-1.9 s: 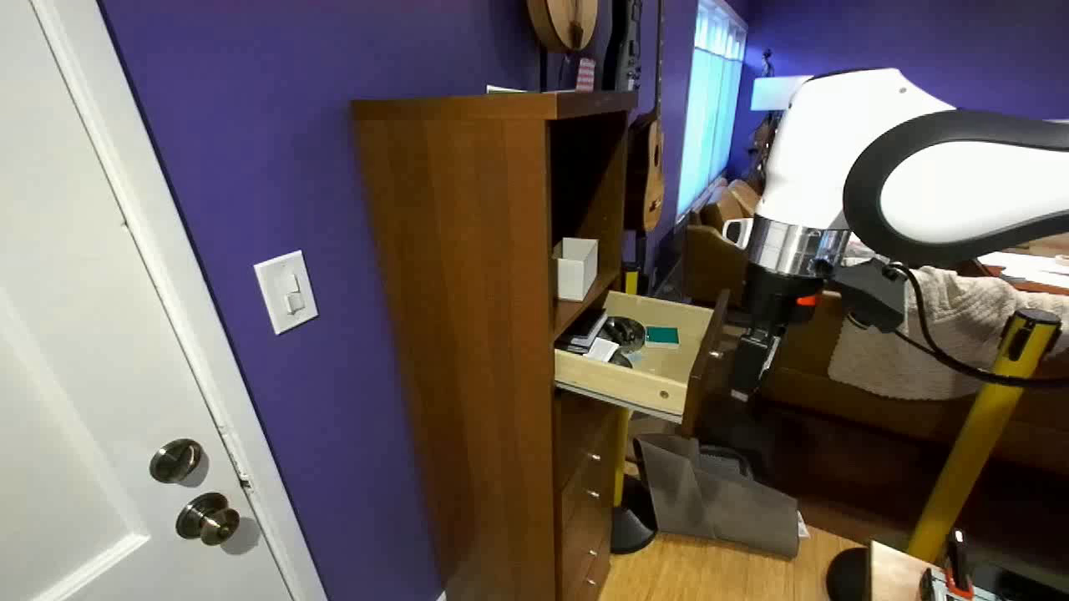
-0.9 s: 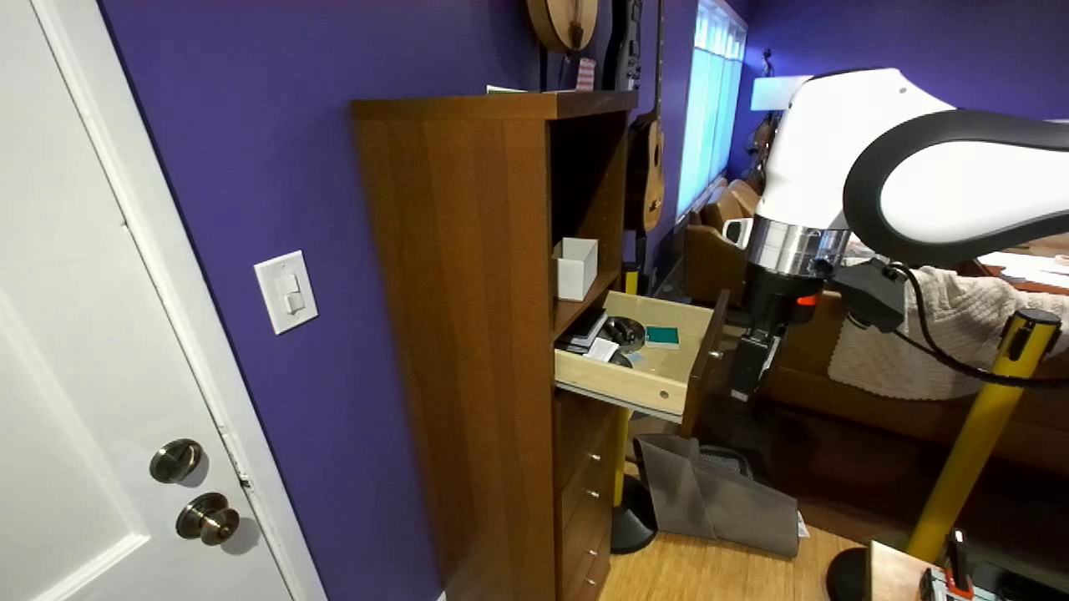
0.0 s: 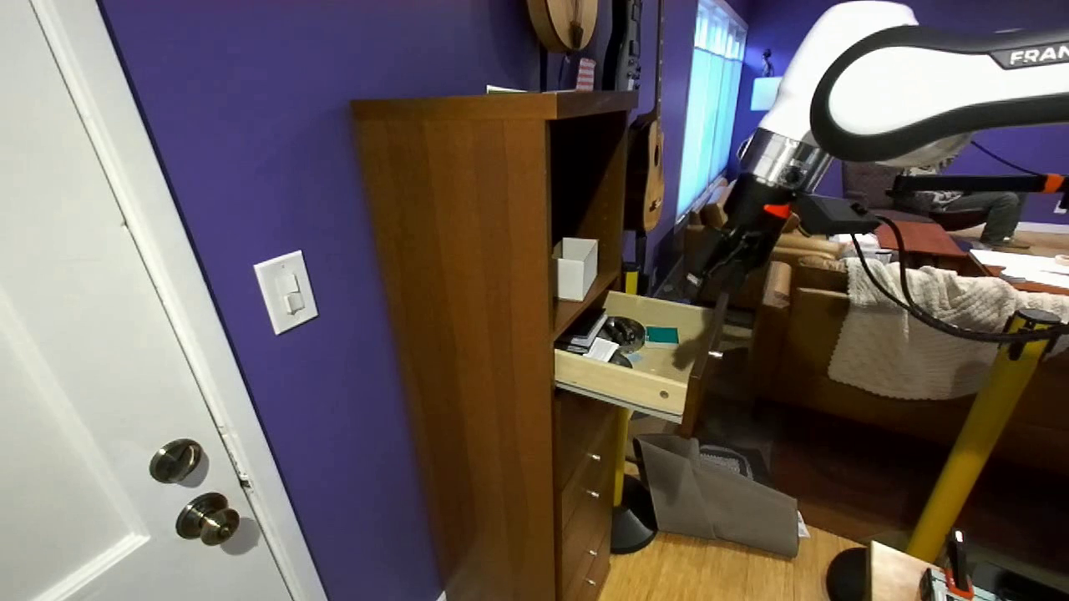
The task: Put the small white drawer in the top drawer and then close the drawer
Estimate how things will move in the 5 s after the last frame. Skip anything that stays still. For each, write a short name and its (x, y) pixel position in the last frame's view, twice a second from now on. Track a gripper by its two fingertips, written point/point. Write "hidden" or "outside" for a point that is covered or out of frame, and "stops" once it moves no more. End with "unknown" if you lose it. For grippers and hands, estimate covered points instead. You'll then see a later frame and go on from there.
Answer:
gripper: (728, 294)/(694, 302) (693, 255)/(652, 247) (672, 251)/(630, 239) (673, 248)/(630, 235) (658, 254)/(617, 240) (649, 266)/(610, 252) (644, 272)/(605, 254) (632, 274)/(593, 254) (628, 278)/(590, 258) (623, 277)/(585, 255) (621, 286)/(584, 265)

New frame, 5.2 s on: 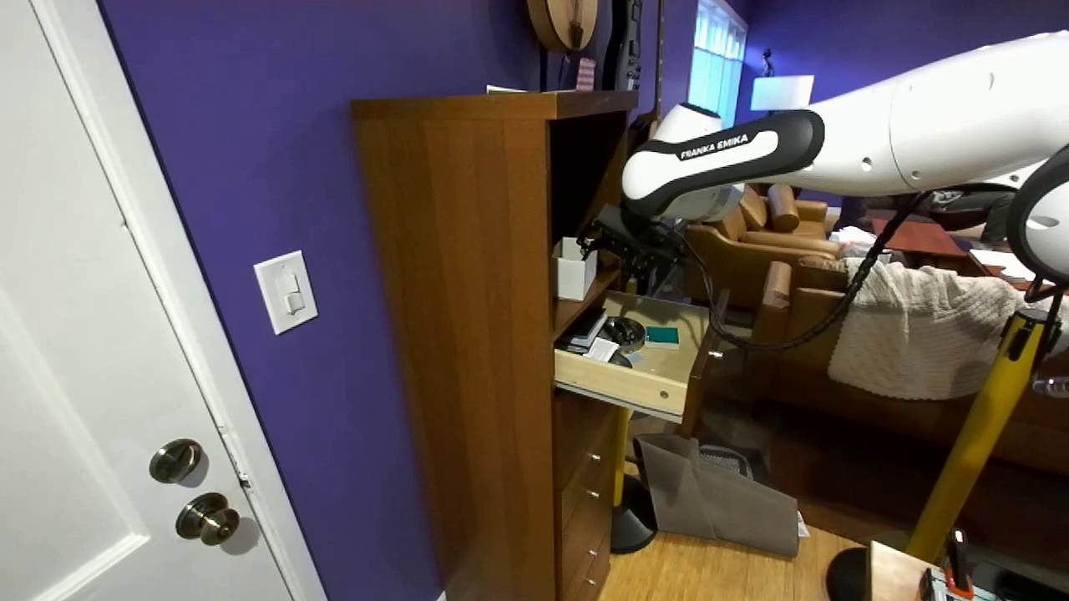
small white drawer box: (565, 267) (571, 267) (575, 262) (599, 269) (624, 277) (646, 285) (645, 297) (642, 315) (640, 332) (643, 342) (646, 352)
gripper: (622, 286)/(585, 267) (611, 275)/(594, 266) (603, 270)/(602, 269) (616, 270)/(614, 269) (657, 269)/(655, 269) (681, 281)/(679, 281) (678, 292)/(676, 292) (671, 310)/(670, 311) (671, 321)/(671, 321) (673, 332)/(672, 333) (670, 341)/(670, 342)

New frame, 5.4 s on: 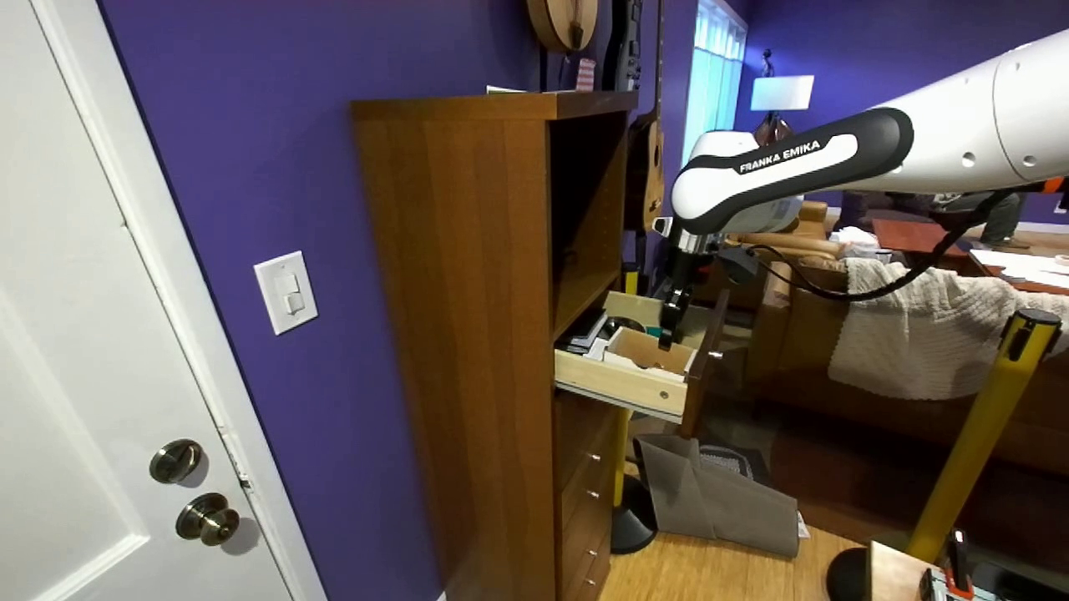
small white drawer box: (648, 361) (648, 361) (648, 361) (648, 361) (648, 361) (623, 356) (598, 350) (573, 344) (555, 339) hidden hidden
wooden drawer with brown front: (640, 354) (640, 354) (640, 354) (640, 354) (640, 354) (615, 349) (591, 344) (567, 338) (548, 333) (542, 332) (536, 330)
gripper: (670, 338)/(667, 345) (671, 308)/(662, 323) (718, 295)/(705, 310) (749, 326)/(742, 338) (735, 355)/(735, 355) (696, 346)/(695, 347) (654, 344)/(654, 344) (627, 343)/(627, 344) (611, 338)/(610, 338) (601, 339)/(601, 339) (622, 352)/(620, 352)

